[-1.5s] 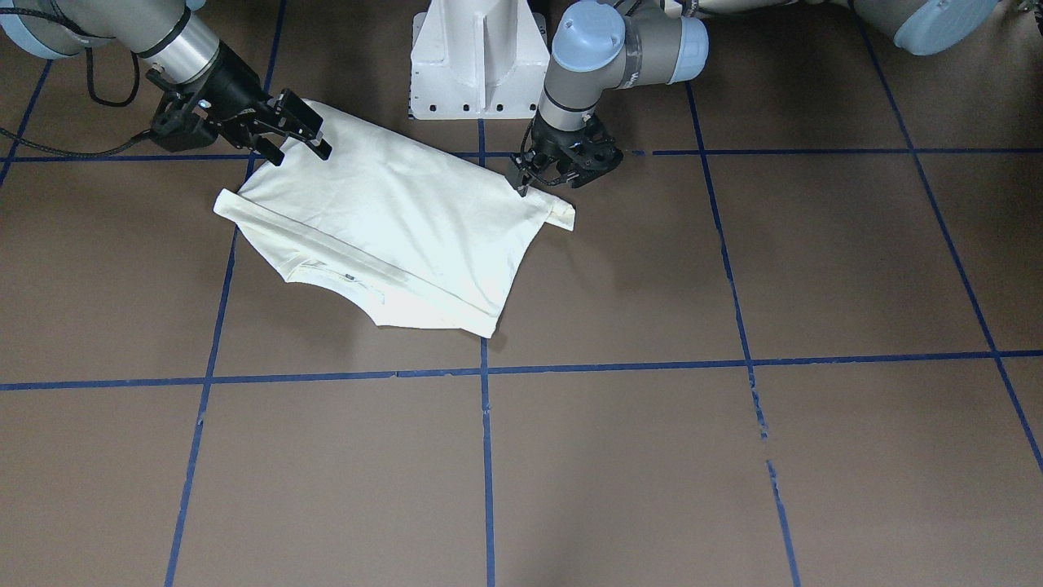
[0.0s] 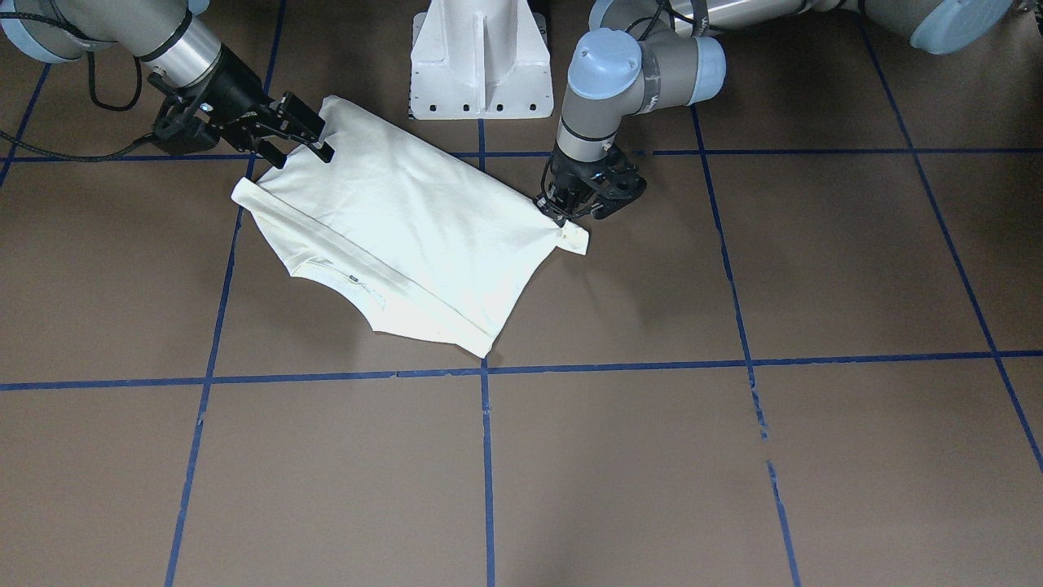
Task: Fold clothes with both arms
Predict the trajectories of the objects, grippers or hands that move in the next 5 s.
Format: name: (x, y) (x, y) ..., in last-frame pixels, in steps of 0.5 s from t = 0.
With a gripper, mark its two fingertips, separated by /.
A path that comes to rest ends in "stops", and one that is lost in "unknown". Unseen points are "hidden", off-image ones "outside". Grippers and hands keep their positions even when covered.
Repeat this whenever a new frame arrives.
white T-shirt: (406, 230) (436, 266) (467, 303) (475, 319) (479, 326) stops
robot's left gripper: (562, 223)/(559, 225) (604, 317)/(601, 319) (584, 409)/(580, 411) (575, 437)/(572, 438) (581, 443)/(577, 445) (606, 442)/(571, 457) (642, 384)/(585, 403) (663, 301)/(606, 312) (671, 278)/(613, 288) stops
robot's right gripper: (331, 159)/(287, 165) (325, 163)/(282, 169) (321, 168)/(276, 174) (319, 172)/(275, 177) (320, 178)/(275, 182) (320, 191)/(274, 195) (367, 203)/(312, 205) (433, 192)/(377, 190) (438, 199)/(384, 195) (436, 207)/(383, 202) (429, 209)/(377, 204)

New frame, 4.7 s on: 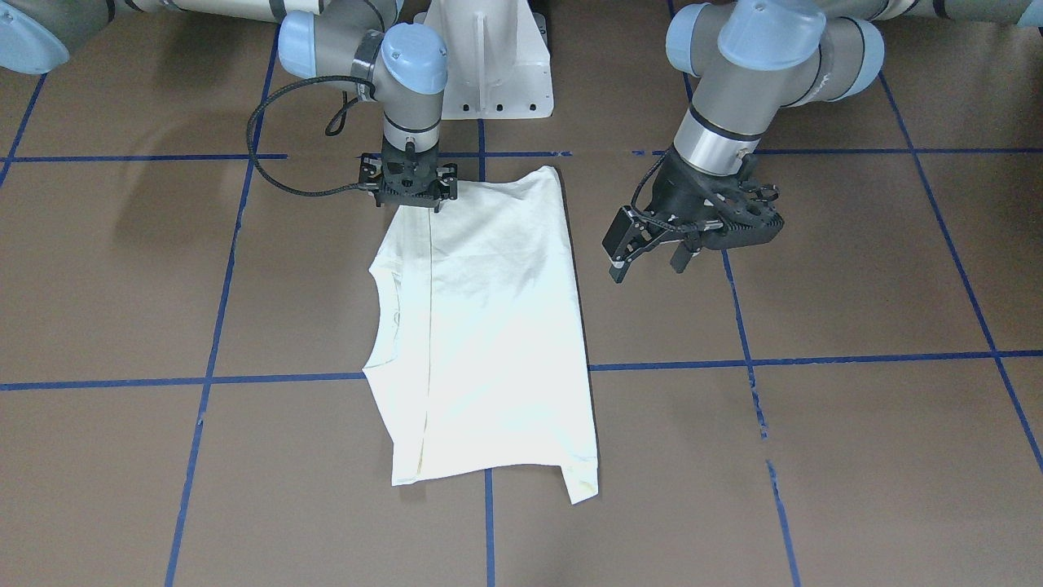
robot's left gripper: (672, 272)/(615, 281) (672, 273)/(615, 282) (667, 272)/(611, 281) (663, 270)/(606, 278) (657, 265)/(601, 273) (655, 263)/(598, 270) (649, 254)/(594, 262) (580, 197)/(533, 208) (562, 184)/(524, 193) stops
robot's right gripper: (434, 209)/(381, 204) (427, 209)/(374, 204) (418, 210)/(365, 204) (400, 215)/(347, 208) (374, 224)/(319, 217) (382, 220)/(323, 217) (397, 230)/(335, 233) (427, 213)/(367, 223) (433, 209)/(373, 220) stops

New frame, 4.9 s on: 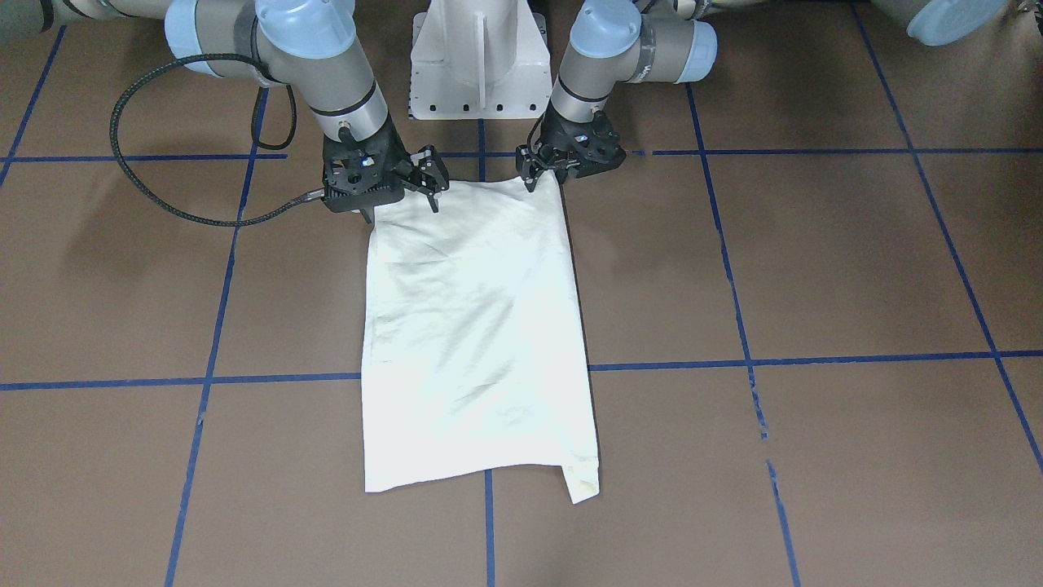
robot's left gripper: (557, 181)/(528, 189) (559, 179)/(534, 186) (549, 181)/(542, 183) (541, 172)/(539, 173) (540, 164)/(538, 165) stops
robot's right gripper: (434, 209)/(374, 219) (433, 209)/(374, 220) (433, 209)/(374, 219) (434, 208)/(375, 215) (449, 200)/(400, 186) (424, 205)/(382, 183) (427, 198)/(386, 175) (423, 202)/(384, 179) (420, 205)/(381, 181) (420, 204)/(381, 180) (417, 201)/(389, 184)

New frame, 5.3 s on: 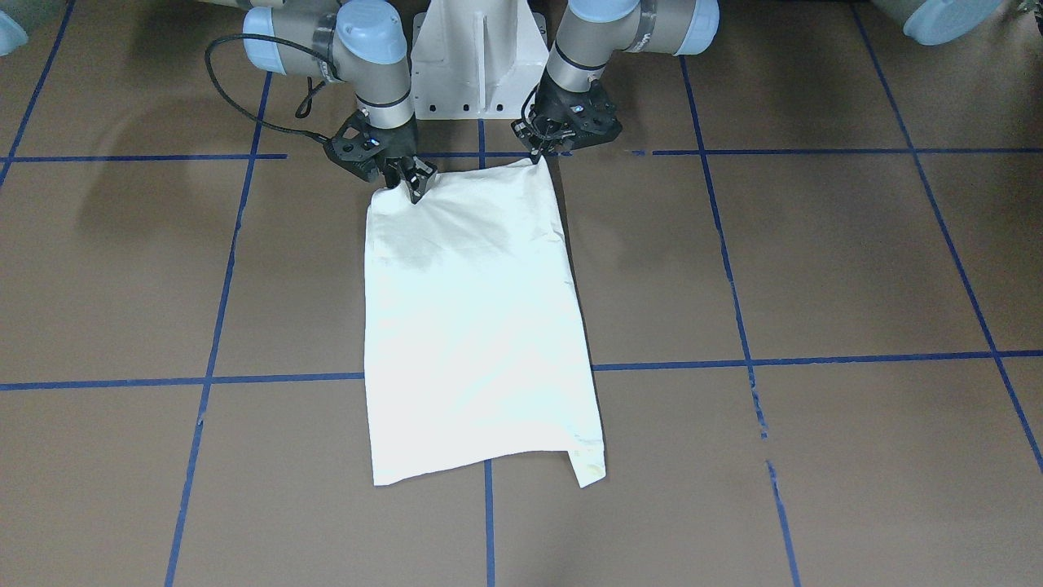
white T-shirt: (477, 324) (477, 324) (479, 304) (481, 281) (482, 258) (482, 268) (485, 299) (485, 319) (484, 333) (485, 341) (484, 346)
robot's left gripper: (535, 160)/(533, 161) (535, 160)/(532, 161) (540, 149)/(538, 149) (543, 107)/(541, 108) (542, 98)/(539, 99) (547, 138)/(544, 139) (545, 219)/(542, 220) (546, 281)/(543, 282) (560, 308)/(557, 309) (561, 316)/(559, 317) (592, 339)/(579, 342)
robot's right gripper: (415, 200)/(395, 188) (413, 196)/(411, 195) (418, 183)/(416, 182) (424, 132)/(422, 131) (429, 130)/(427, 129) (411, 177)/(410, 177) (413, 255)/(411, 254) (415, 317)/(414, 316) (404, 351)/(403, 349) (414, 365)/(413, 363) (417, 390)/(386, 364)

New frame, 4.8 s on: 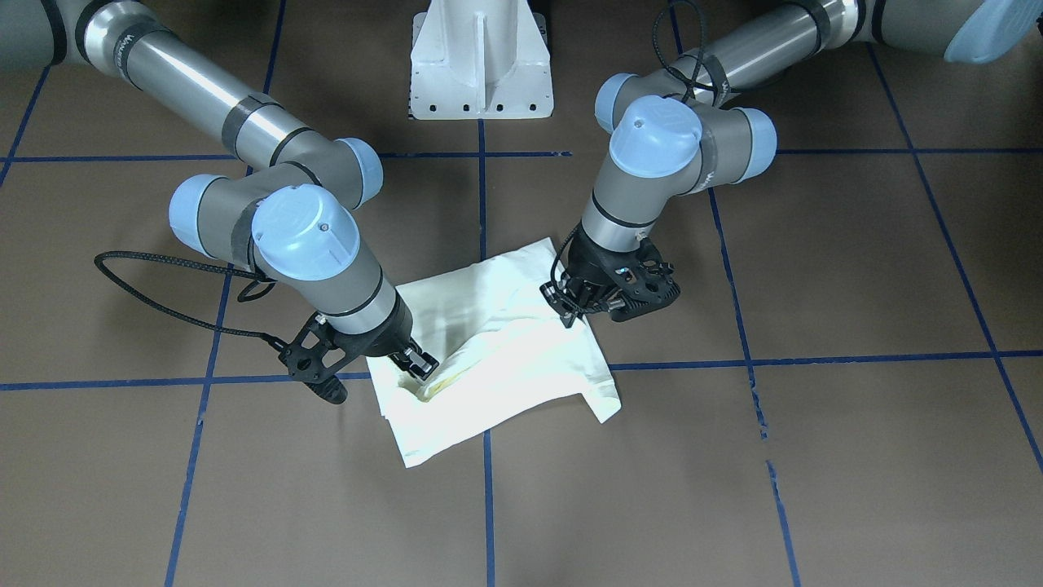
robot's left gripper: (568, 324)/(566, 325) (628, 352)/(585, 363) (599, 326)/(551, 334) (655, 323)/(609, 327) (878, 363)/(819, 361) outside outside outside outside outside outside
robot's right gripper: (423, 377)/(408, 365) (407, 399)/(363, 361) (378, 398)/(328, 368) (233, 414)/(173, 397) outside outside outside outside outside outside outside

